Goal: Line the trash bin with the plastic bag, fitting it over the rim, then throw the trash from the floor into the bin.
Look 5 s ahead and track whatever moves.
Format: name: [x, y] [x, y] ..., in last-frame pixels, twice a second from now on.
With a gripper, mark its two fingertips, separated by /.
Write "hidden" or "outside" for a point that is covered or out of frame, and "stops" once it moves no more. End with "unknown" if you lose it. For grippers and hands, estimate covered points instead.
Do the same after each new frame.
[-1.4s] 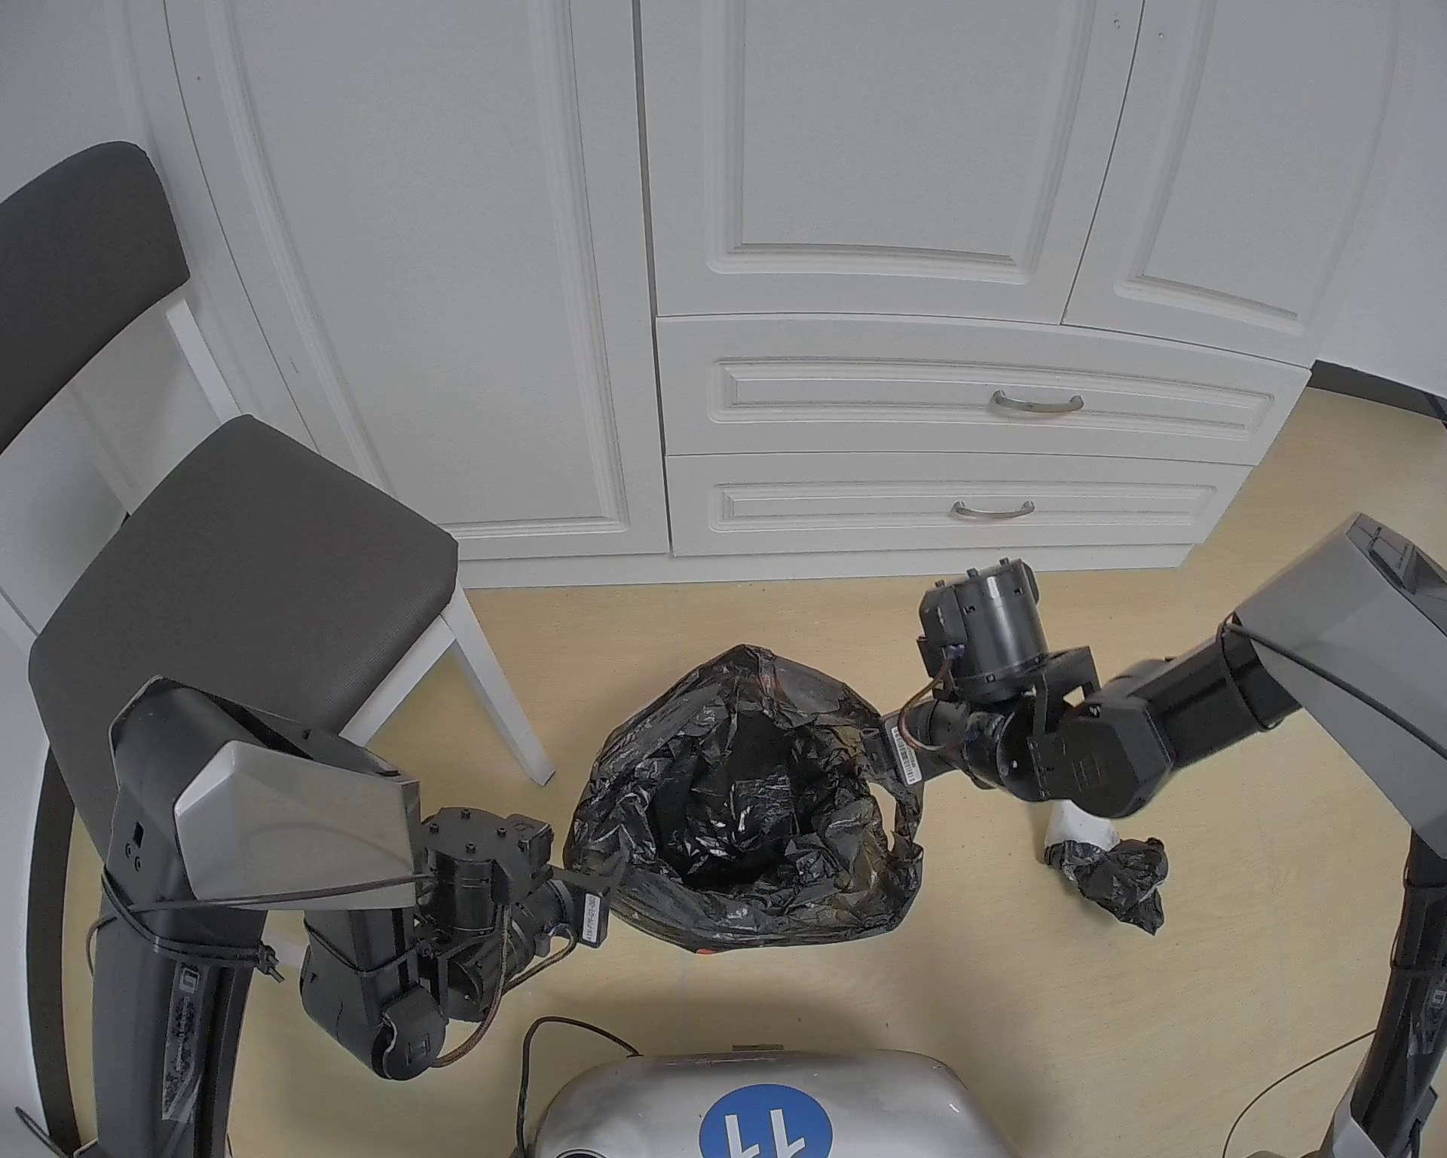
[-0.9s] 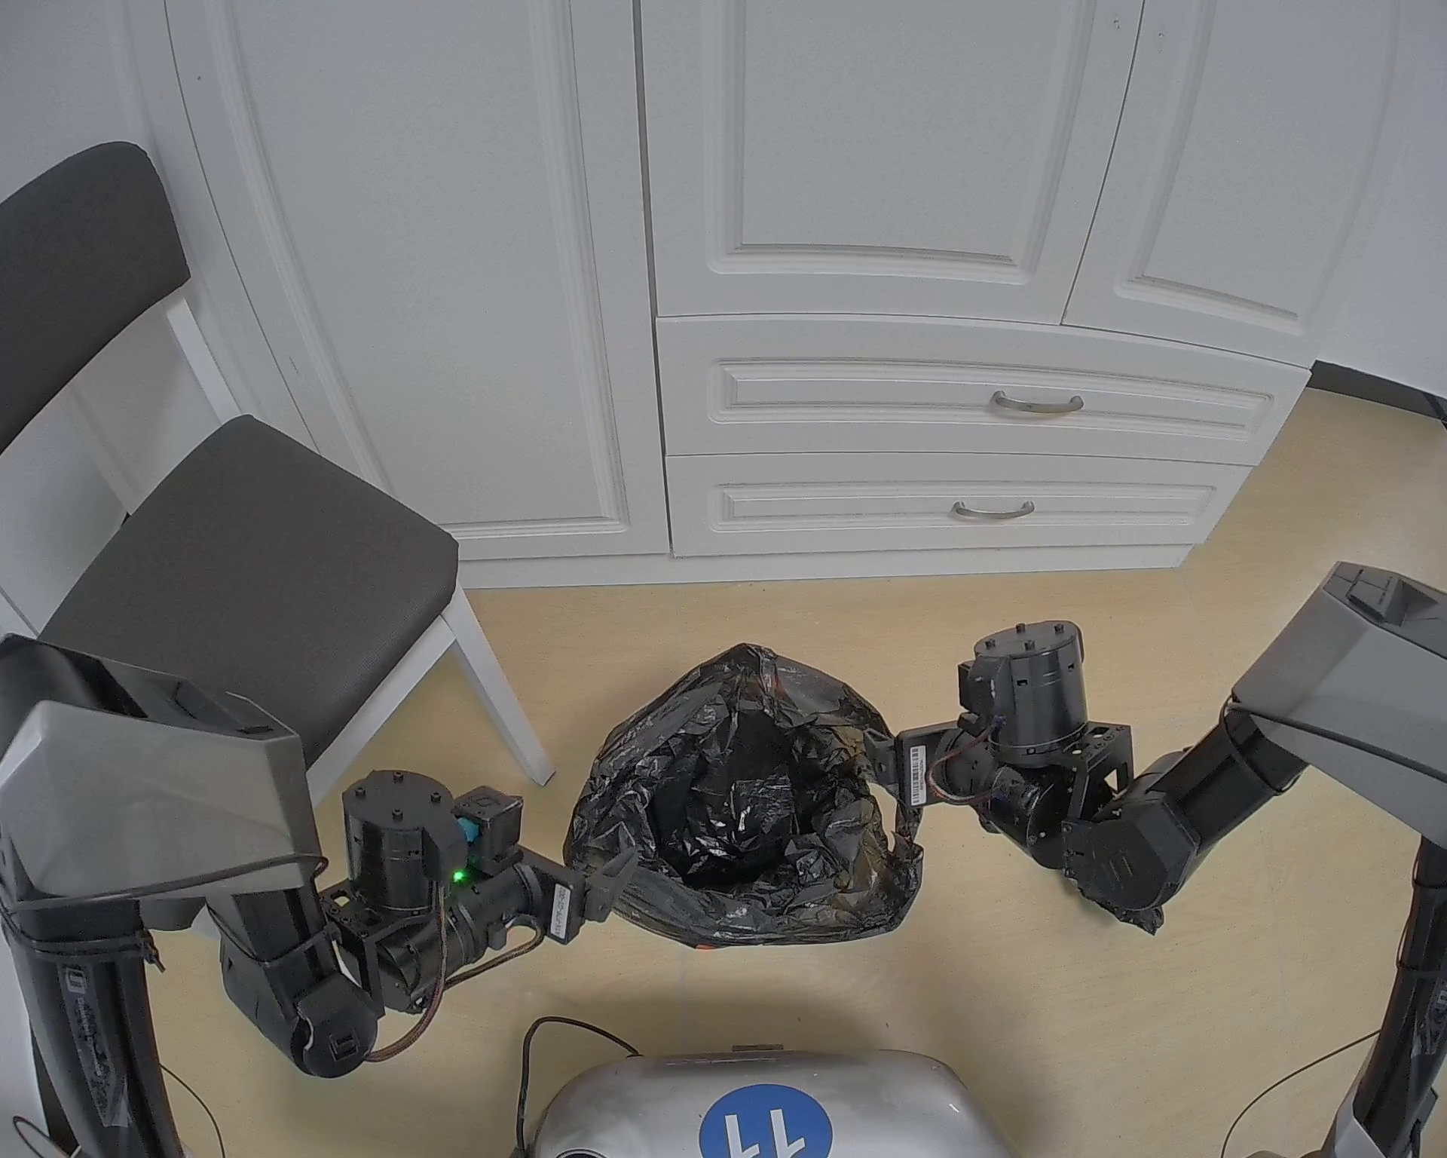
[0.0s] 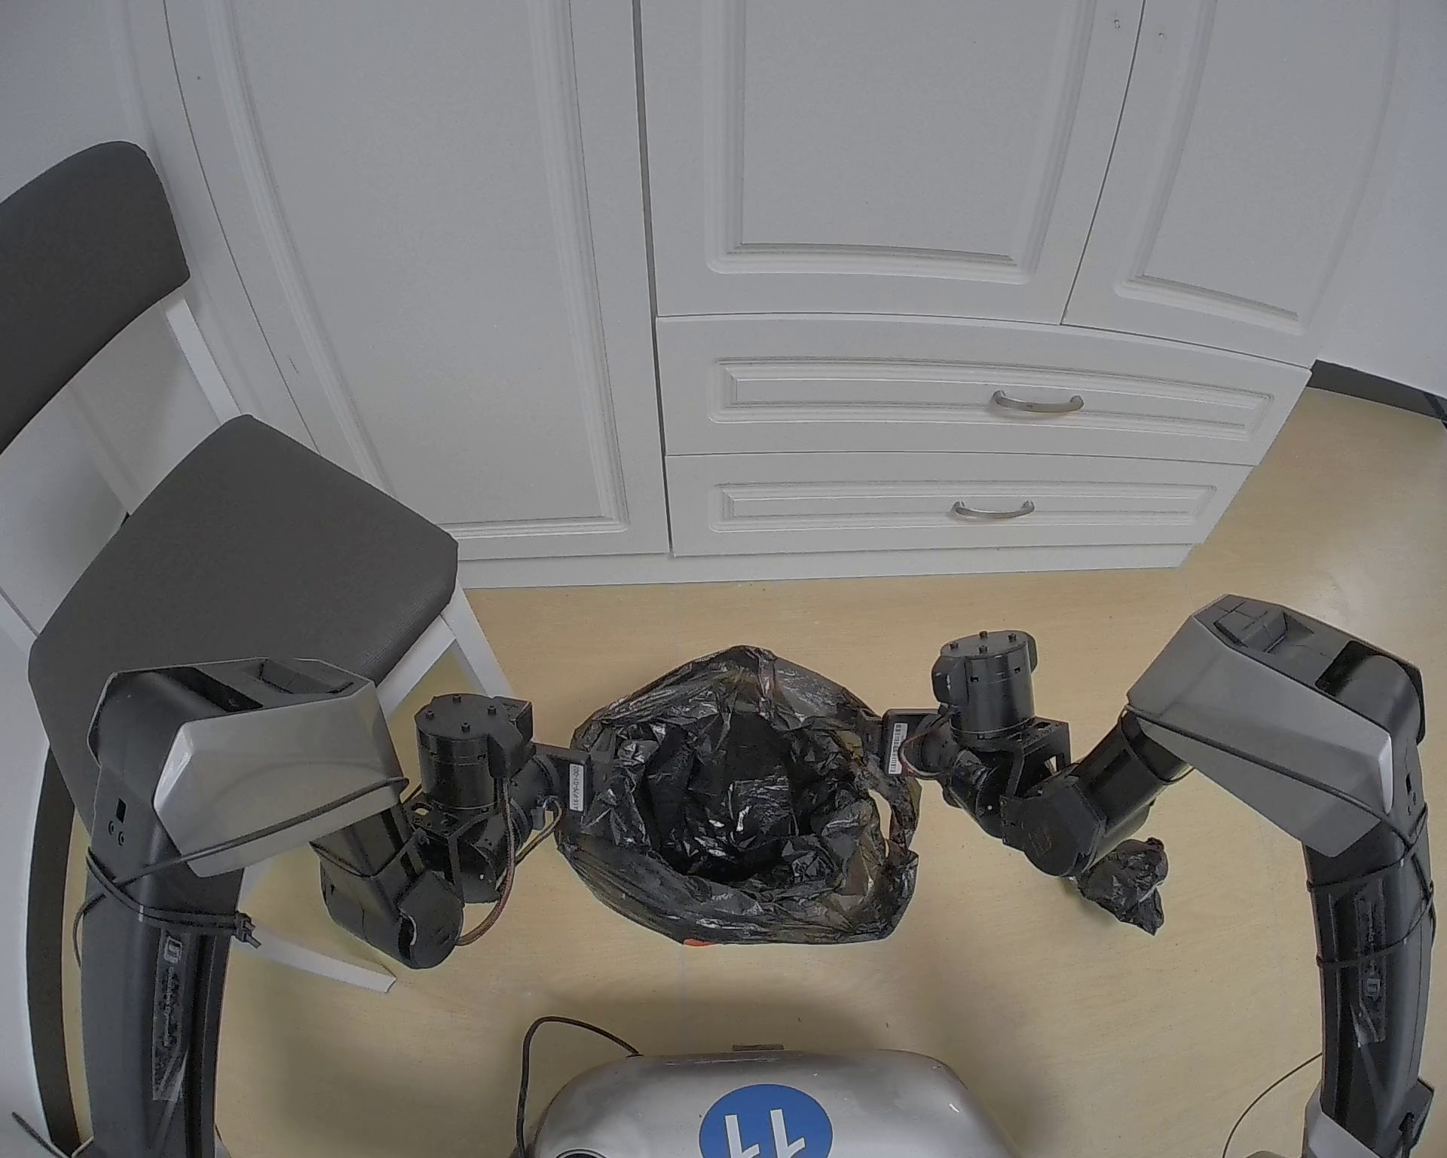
black plastic bag: [744, 803] [740, 806] [736, 809] [732, 812] [730, 815] [728, 817] [742, 830] [753, 832] [747, 834] stops
robot's left gripper: [502, 717]/[606, 735] [515, 709]/[616, 718] [509, 750]/[606, 758] [510, 741]/[607, 739] [511, 725]/[613, 724] [490, 724]/[586, 717] [496, 755]/[586, 747] [504, 766]/[593, 754] [474, 759]/[569, 756] [437, 764]/[537, 763] [413, 760]/[517, 761]
robot's right gripper: [867, 713]/[966, 712] [876, 714]/[970, 718] [874, 731]/[967, 734] [873, 737]/[966, 740] [876, 739]/[967, 742] [878, 737]/[970, 740] [879, 739]/[971, 741] [879, 745]/[971, 747] [901, 779]/[994, 768] [910, 876]/[998, 829] [889, 904]/[975, 852]

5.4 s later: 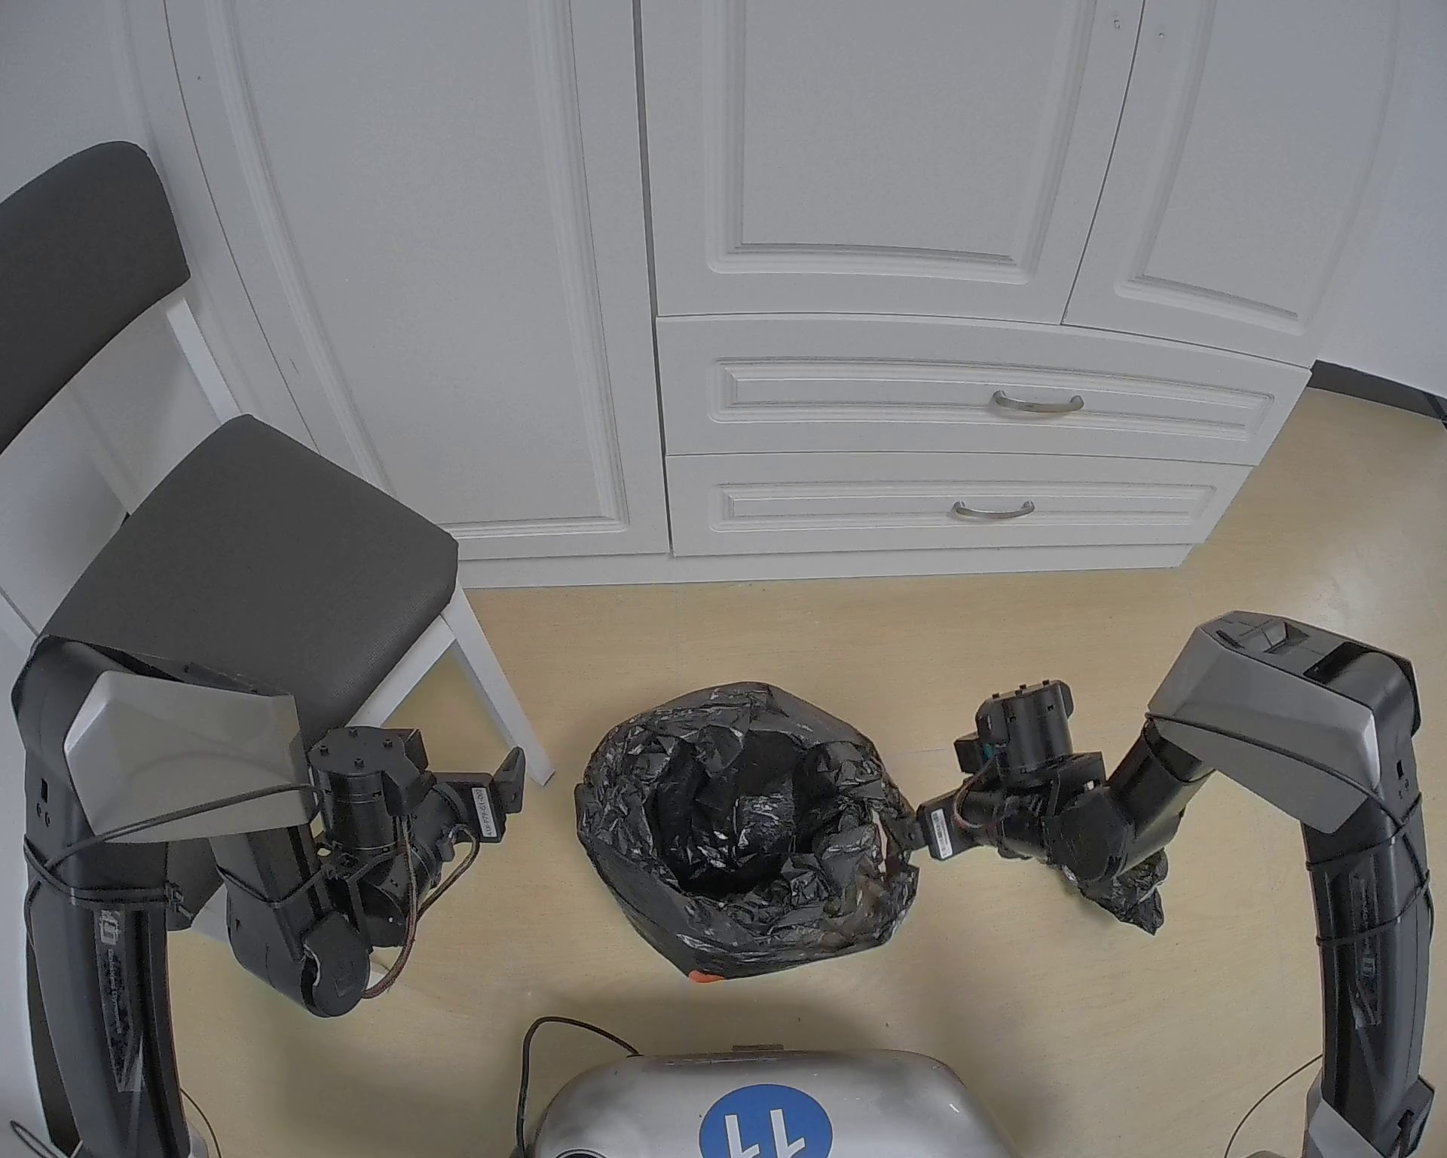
robot's left gripper: [412, 757]/[516, 757] [404, 752]/[509, 749] [407, 754]/[513, 753] [403, 759]/[510, 758] [400, 769]/[507, 765] [403, 753]/[509, 744] [453, 791]/[556, 786] [502, 817]/[601, 808] [513, 831]/[606, 823] [501, 811]/[596, 800] [473, 795]/[567, 785]
robot's right gripper: [896, 821]/[980, 785] [908, 714]/[992, 713] [899, 786]/[983, 773] [939, 783]/[1023, 751] [914, 847]/[992, 816] [873, 741]/[949, 765] [882, 789]/[958, 809] [884, 802]/[961, 817] stops

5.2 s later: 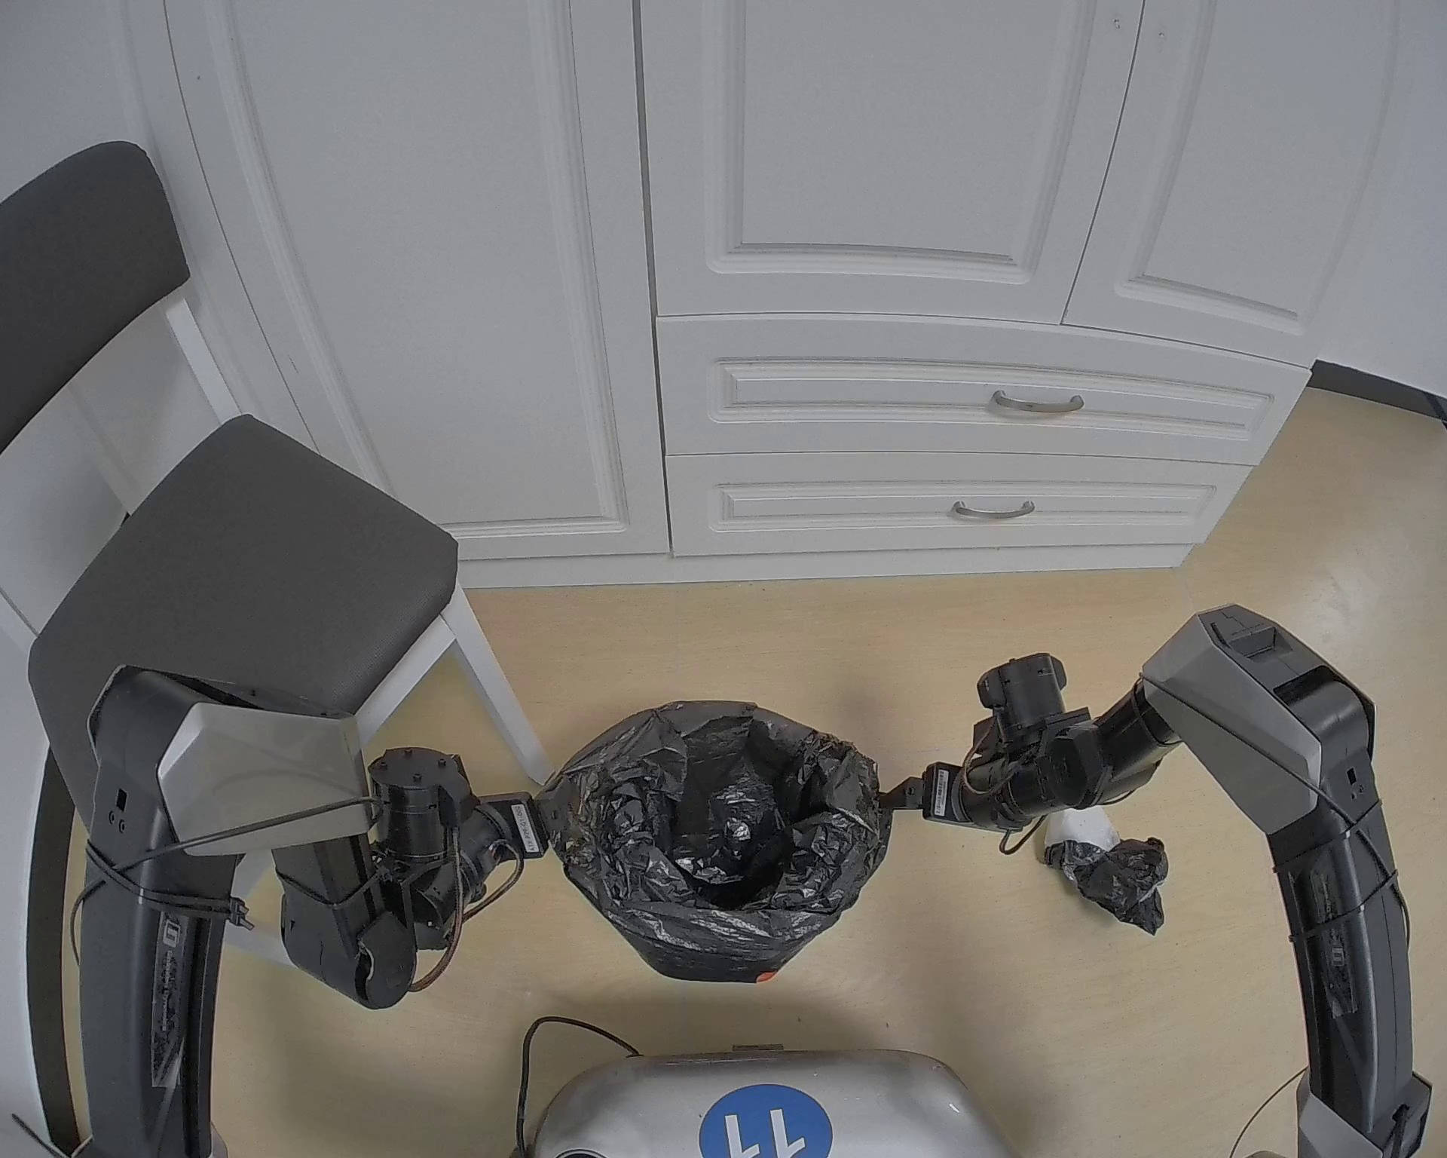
black plastic bag: [719, 837] [727, 839] [735, 841] [741, 831] stops
robot's left gripper: [466, 793]/[560, 782] [469, 804]/[562, 794] [494, 821]/[585, 813] [514, 793]/[603, 784] [509, 781]/[597, 770] [485, 773]/[578, 771] [549, 764]/[655, 774] [585, 813]/[692, 824] [513, 792]/[616, 800] [528, 789]/[633, 797] [562, 837]/[667, 855]
robot's right gripper: [887, 805]/[963, 819] [887, 805]/[963, 818] [886, 802]/[963, 816] [885, 803]/[962, 817] [887, 799]/[963, 813] [914, 789]/[993, 788] [928, 745]/[1012, 742] stops

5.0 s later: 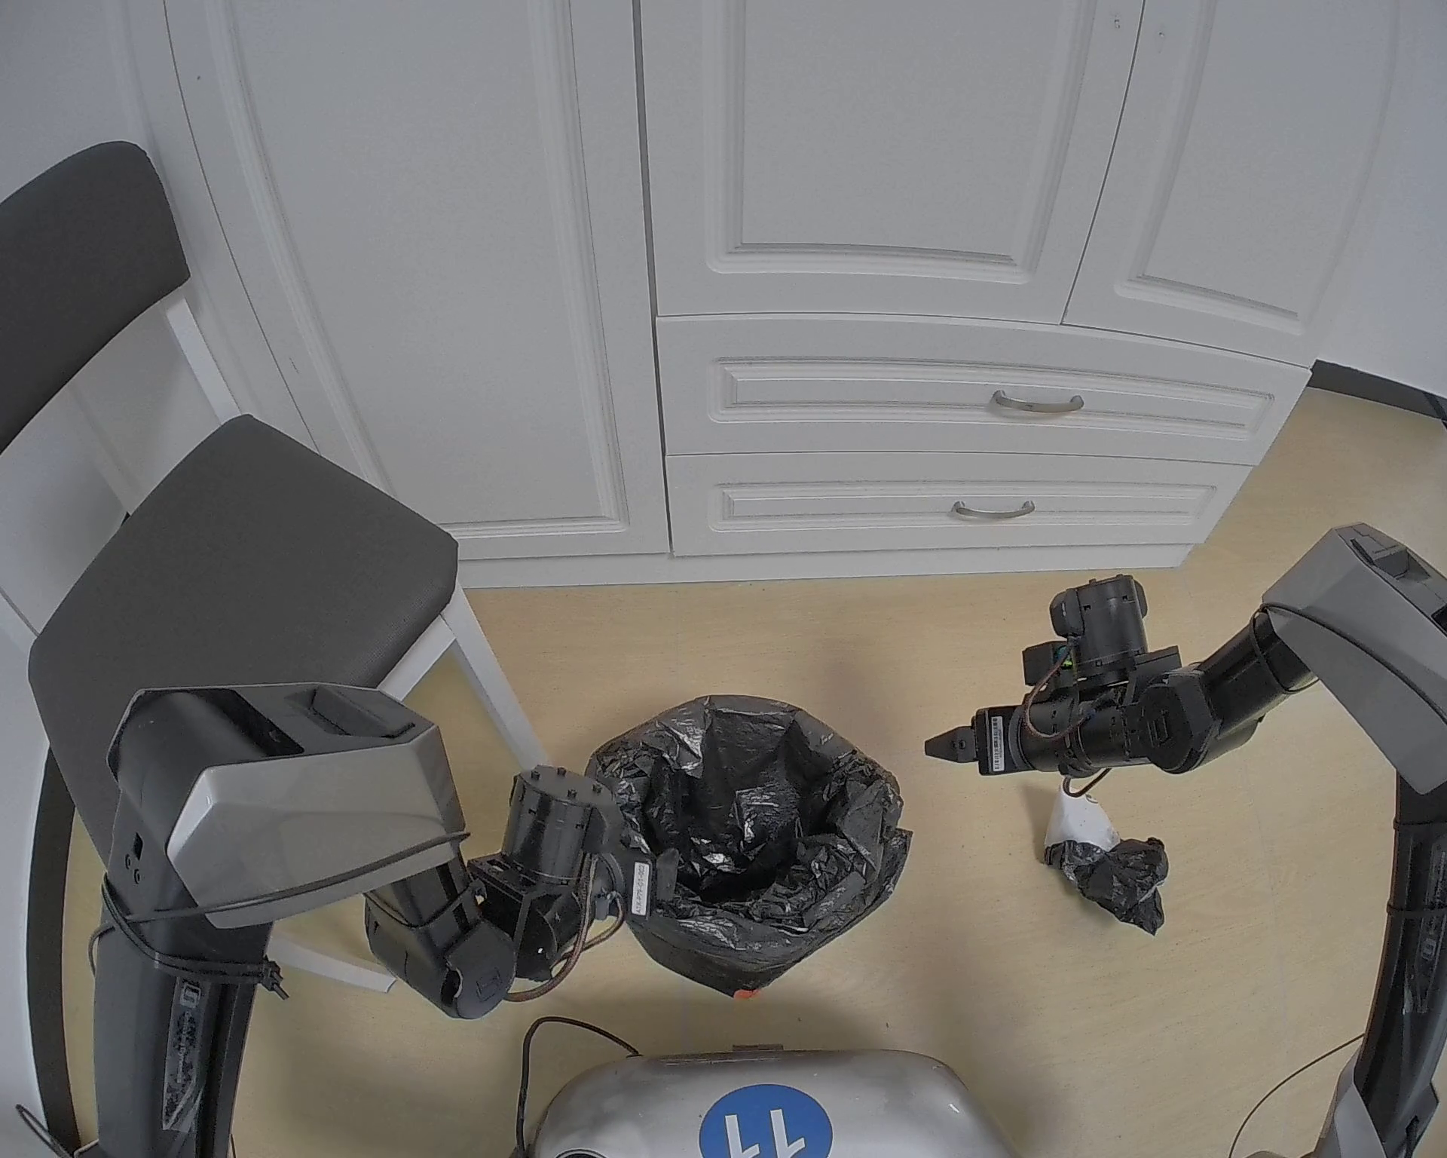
robot's left gripper: [562, 837]/[667, 855] [562, 817]/[668, 833] [524, 778]/[625, 781] [533, 773]/[638, 776] [539, 762]/[650, 769] [496, 773]/[602, 785] [487, 786]/[589, 797] [503, 814]/[600, 823] [472, 832]/[564, 864] [523, 832]/[594, 894] [568, 804]/[629, 878]
robot's right gripper: [932, 748]/[1016, 739] [933, 747]/[1017, 739] [934, 747]/[1018, 739] [938, 744]/[1022, 736] [962, 730]/[1048, 707] [972, 731]/[1058, 707] [972, 736]/[1057, 710] [974, 737]/[1059, 712] [975, 741]/[1059, 714] [977, 752]/[1061, 721] [983, 754]/[1066, 720]

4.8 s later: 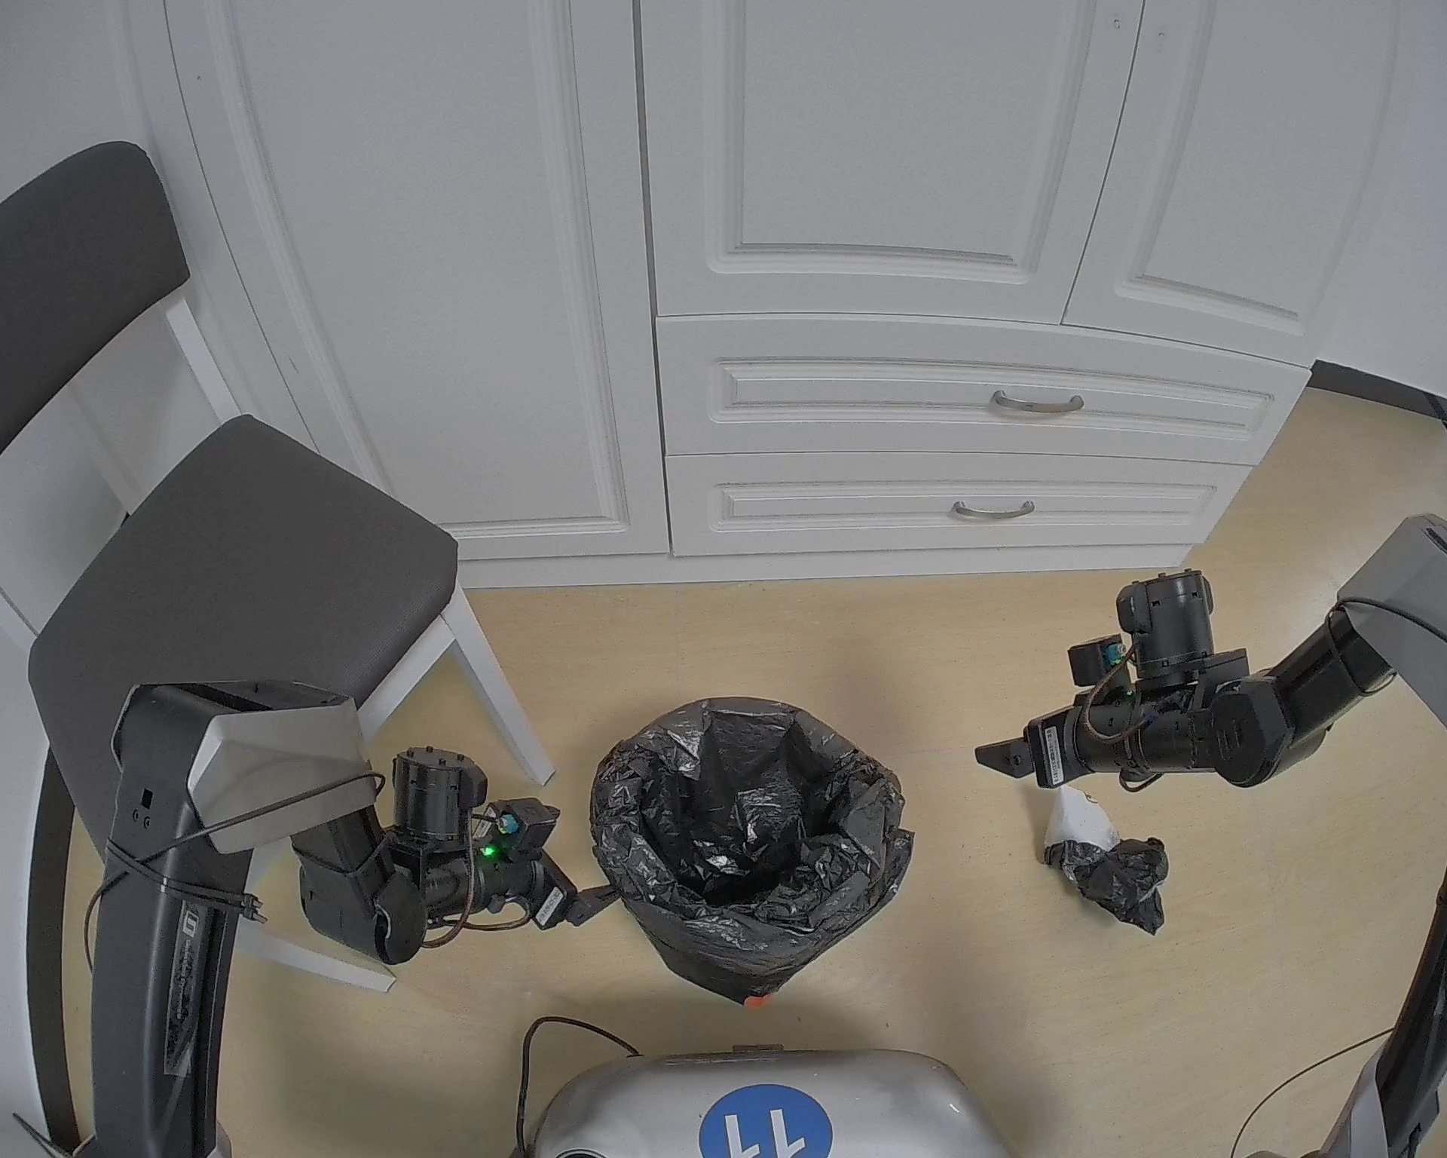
robot's left gripper: [554, 816]/[617, 886] [594, 827]/[607, 843] [572, 814]/[575, 817] [582, 771]/[585, 774] [589, 778]/[592, 781] [568, 779]/[572, 783] [518, 744]/[573, 803] [505, 738]/[574, 816] [510, 712]/[592, 803] [469, 672]/[601, 749] [340, 619]/[479, 663]
robot's right gripper: [981, 754]/[1065, 722] [985, 752]/[1068, 719] [984, 756]/[1066, 723] [981, 763]/[1064, 729] [978, 771]/[1060, 736] [980, 770]/[1062, 734] [989, 758]/[1070, 723] [1005, 741]/[1086, 705] [1104, 723]/[1187, 664] [1149, 732]/[1223, 710] [1100, 730]/[1166, 738]

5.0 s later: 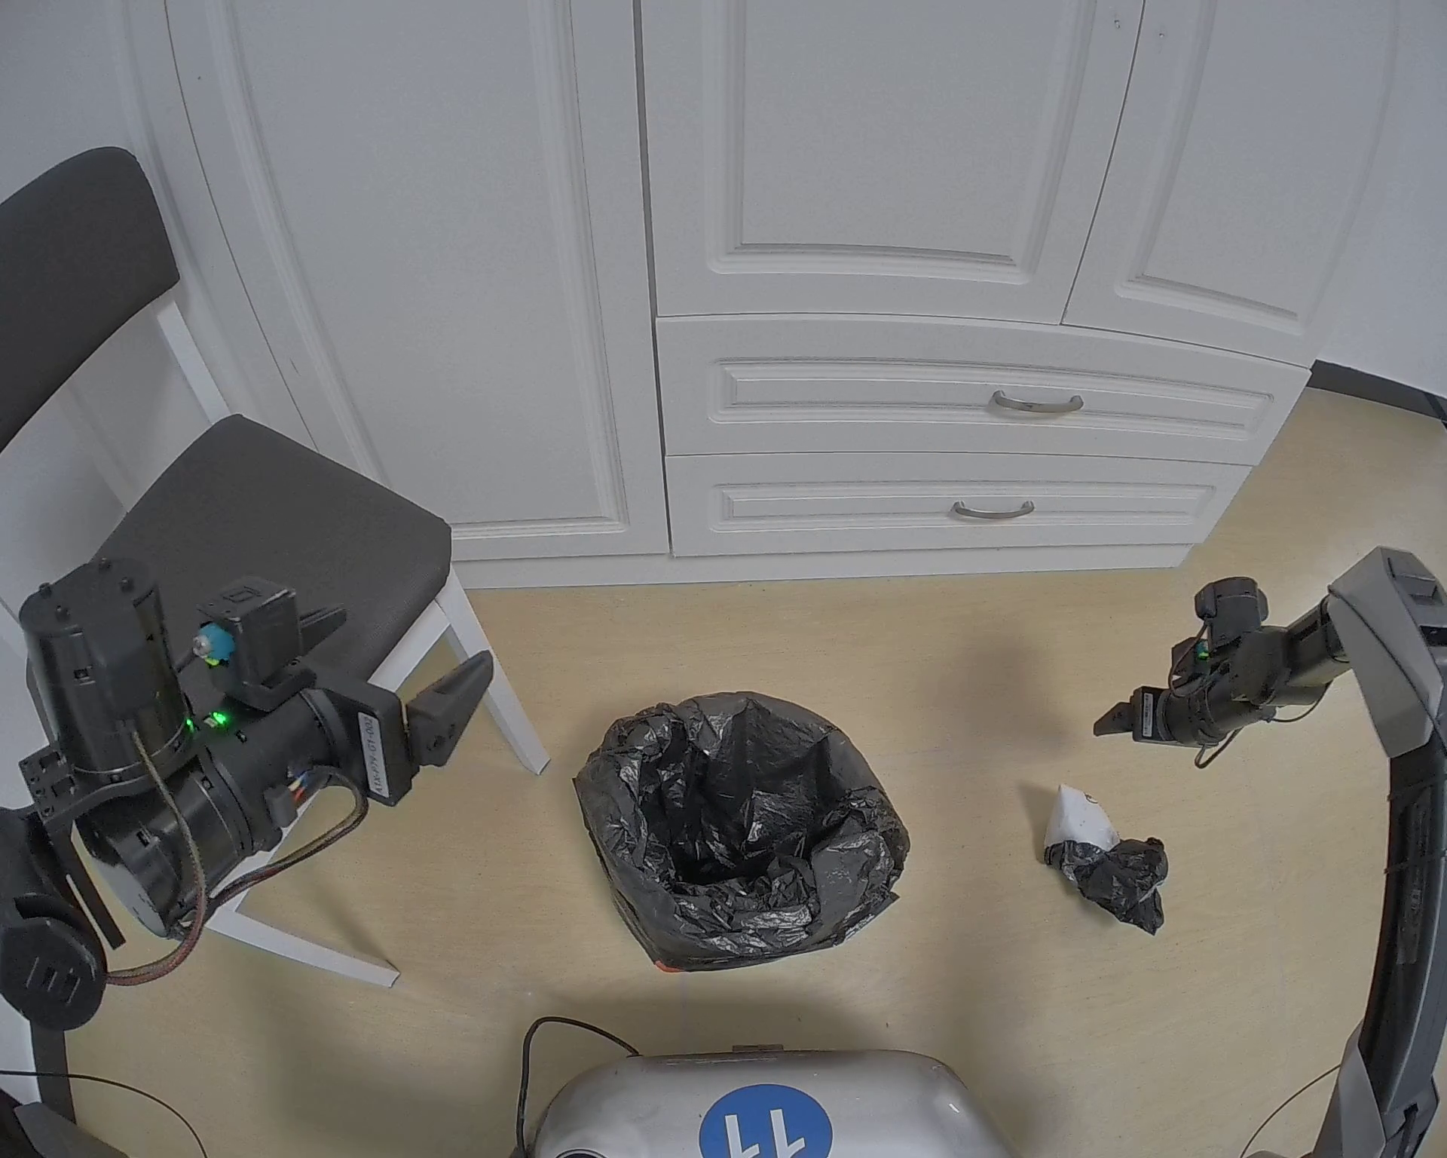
crumpled black and white trash: [1106, 864] [1106, 864] [1106, 864] [1104, 867] [1106, 856] [1099, 764] [960, 684] [737, 629] [669, 727] [699, 752] [703, 769]
robot's left gripper: [340, 619]/[479, 663] [242, 605]/[377, 634] [249, 626]/[382, 651] [258, 636]/[392, 665] [251, 630]/[386, 659] [250, 628]/[384, 657] [243, 609]/[378, 636] [198, 589]/[325, 603] [173, 582]/[294, 590] stops
robot's right gripper: [1100, 730]/[1166, 738] [1070, 830]/[1135, 821] [1059, 846]/[1124, 836] [1043, 842]/[1107, 831] [1073, 839]/[1079, 838] [1071, 739]/[1077, 740] [979, 600]/[986, 599] [727, 601]/[738, 599] [646, 716]/[656, 714] [684, 733]/[693, 731] [653, 751]/[747, 736]

